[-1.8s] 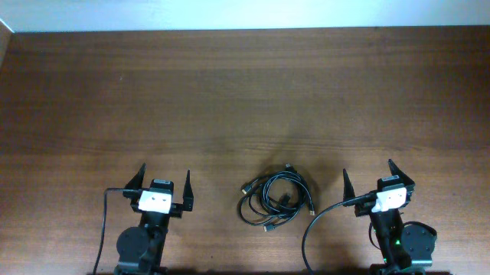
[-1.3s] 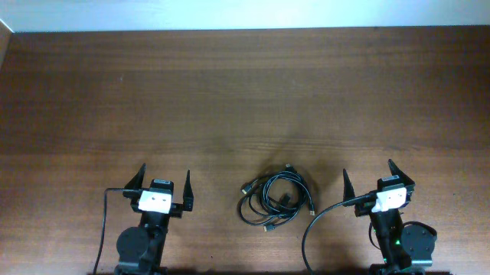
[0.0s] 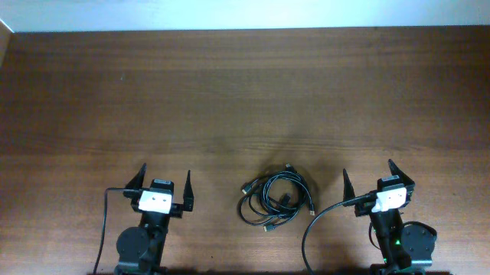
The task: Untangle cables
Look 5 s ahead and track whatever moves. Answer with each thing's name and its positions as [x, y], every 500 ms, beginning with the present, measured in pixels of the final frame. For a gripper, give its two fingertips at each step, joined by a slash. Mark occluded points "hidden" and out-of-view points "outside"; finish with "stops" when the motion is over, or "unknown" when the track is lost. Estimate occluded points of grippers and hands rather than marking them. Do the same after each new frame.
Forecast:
long black cable: [279, 196] [279, 196] [279, 196] [279, 196] [279, 196] [279, 196] [279, 196] [276, 189] [259, 145] [253, 120] [266, 113]
black cable with metal plugs: [276, 199] [276, 199] [276, 199] [276, 199] [276, 199] [276, 199] [276, 199] [275, 192] [260, 143] [255, 115] [268, 107]
black cable with dark plugs: [280, 193] [280, 193] [280, 193] [280, 193] [280, 193] [280, 193] [280, 193] [279, 186] [261, 137] [254, 109] [266, 101]
robot's left gripper: [147, 164]/[189, 171] [162, 169]/[201, 184] [178, 162]/[213, 183] [204, 161]/[229, 191] [232, 162]/[251, 196] [258, 158]/[278, 188] [262, 174]/[277, 192] [274, 177]/[274, 178] [265, 126]/[265, 126] [227, 101]/[227, 101] [236, 97]/[236, 97]
robot's right gripper: [345, 170]/[386, 161] [345, 170]/[386, 161] [345, 170]/[386, 161] [345, 170]/[386, 161] [345, 170]/[386, 161] [345, 170]/[386, 161] [345, 170]/[386, 161] [345, 170]/[386, 161] [345, 170]/[386, 161] [347, 166]/[389, 157] [368, 185]/[408, 179]

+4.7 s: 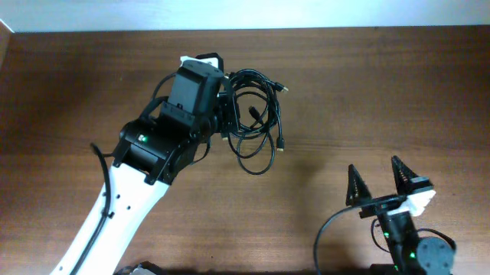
long black cable: [255, 117] [281, 119] [333, 154] [350, 170] [289, 126] [320, 151] [327, 160] [324, 162] [323, 163] [321, 162] [319, 162]
black cable with metal plugs: [256, 112] [283, 113] [337, 148] [354, 163] [289, 121] [323, 144] [330, 151] [327, 154] [326, 154] [323, 153] [320, 153]
black cable with dark plugs: [255, 105] [282, 107] [338, 144] [357, 160] [288, 117] [320, 139] [329, 146] [326, 148] [324, 149] [322, 148] [319, 148]
robot's left gripper: [229, 101]/[229, 101] [254, 92]/[254, 92] [317, 125]/[317, 125] [338, 140]/[338, 140] [270, 115]/[270, 115] [300, 127]/[300, 127] [305, 127]/[305, 127] [303, 132]/[303, 132] [301, 132]/[301, 132] [298, 131]/[298, 131] [296, 130]/[296, 130]
robot's right gripper: [352, 165]/[391, 157] [371, 178]/[412, 179] [351, 194]/[372, 185] [371, 185]/[371, 185] [367, 185]/[367, 185] [357, 190]/[387, 183] [355, 198]/[385, 192] [354, 202]/[384, 197] stops

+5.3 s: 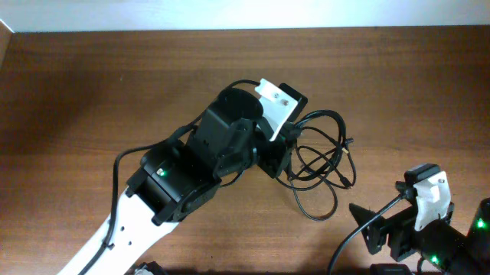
long black cable: [317, 163] [315, 152] [312, 142] [299, 167] [278, 183] [265, 191] stops
black cable with metal plugs: [318, 154] [306, 152] [293, 149] [268, 167] [258, 196] [258, 206] stops
black cable with dark plugs: [317, 148] [303, 144] [289, 139] [269, 153] [252, 151] [243, 152] stops
robot's left gripper: [299, 131]/[299, 131] [307, 139]/[307, 139] [261, 140]/[261, 140] [244, 135]/[244, 135] [250, 120]/[250, 120] [231, 115]/[239, 117] [189, 129]/[237, 134] [161, 137]/[207, 141] [152, 129]/[190, 143] [157, 131]/[193, 143] [157, 131]/[193, 142]
robot's right gripper: [351, 206]/[393, 185] [345, 158]/[382, 146] [359, 142]/[397, 141] [351, 158]/[390, 149] [349, 172]/[387, 161] [349, 173]/[387, 161] [346, 175]/[383, 167] [339, 173]/[372, 174] [317, 186]/[348, 181] [314, 184]/[347, 185] [302, 193]/[332, 196]

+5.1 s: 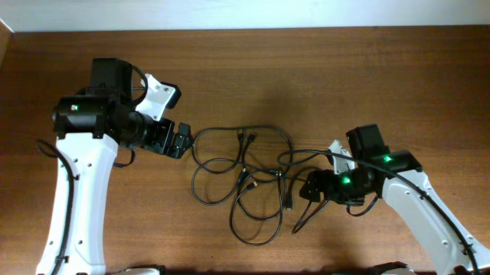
long black cable: [265, 191] [265, 191] [264, 191] [262, 189] [264, 172] [283, 151] [310, 130] [358, 127] [422, 134] [461, 159] [479, 184]
robot's right gripper: [301, 194]/[327, 197] [297, 192]/[320, 197] [305, 196]/[311, 197] [301, 192]/[301, 192] [309, 159]/[309, 159] [326, 119]/[326, 119] [335, 96]/[335, 96] [378, 74]/[378, 74] [482, 58]/[482, 58] outside outside

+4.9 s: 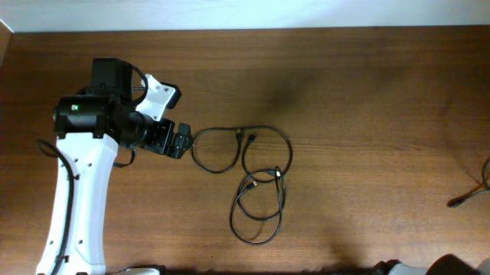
long black cable: [479, 187] [476, 170] [476, 179] [476, 179] [476, 179] [476, 179] hidden [476, 179] stops
black cable with metal plugs: [258, 206] [258, 206] [258, 206] [258, 206] [258, 206] [258, 206] [258, 206] [258, 206] [258, 206] [256, 202] [255, 195]
robot's right gripper: outside outside outside outside outside [380, 82]/[407, 80] [317, 106]/[346, 93] [279, 139]/[310, 125] [262, 173]/[287, 162] [276, 181]/[276, 181] [264, 173]/[264, 173]

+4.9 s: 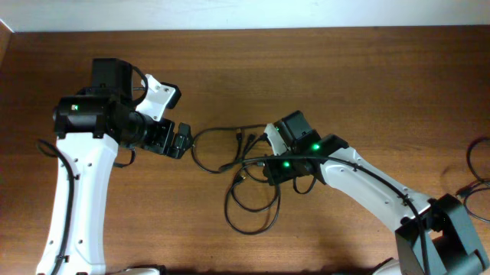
black cable with metal plugs: [253, 197] [263, 182] [271, 142] [314, 117] [384, 108] [431, 115] [435, 127] [428, 132] stops
robot's right gripper: [264, 173]/[265, 173] [273, 159]/[273, 159] [279, 109]/[279, 109] [328, 79]/[328, 79] [414, 73]/[414, 73] [470, 81]/[470, 81] [470, 109]/[470, 109] [449, 119]/[454, 122] [436, 126]/[457, 138] [433, 108]/[455, 122] [342, 111]/[372, 114]

